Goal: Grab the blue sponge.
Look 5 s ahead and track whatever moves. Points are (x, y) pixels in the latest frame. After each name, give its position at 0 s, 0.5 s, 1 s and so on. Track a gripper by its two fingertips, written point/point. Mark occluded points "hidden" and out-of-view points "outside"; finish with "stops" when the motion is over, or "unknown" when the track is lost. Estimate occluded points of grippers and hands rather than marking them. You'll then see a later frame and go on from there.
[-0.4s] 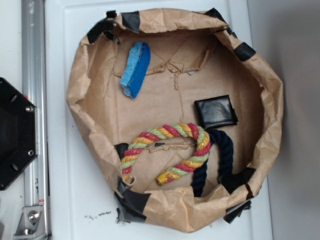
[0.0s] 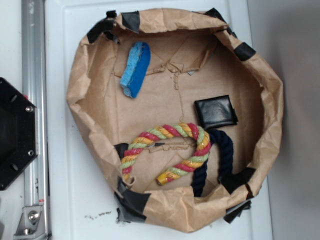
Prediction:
blue sponge: (135, 70) hidden hidden hidden hidden hidden (135, 70) (137, 70) (147, 71) (171, 61) (212, 73)
black robot gripper: outside outside (120, 64)/(169, 86) (119, 63)/(166, 84) (118, 61)/(162, 79) (117, 59)/(158, 75) (116, 61)/(152, 75) (124, 67)/(149, 77) (138, 68)/(156, 76) (162, 58)/(181, 66) (200, 68)/(225, 79)

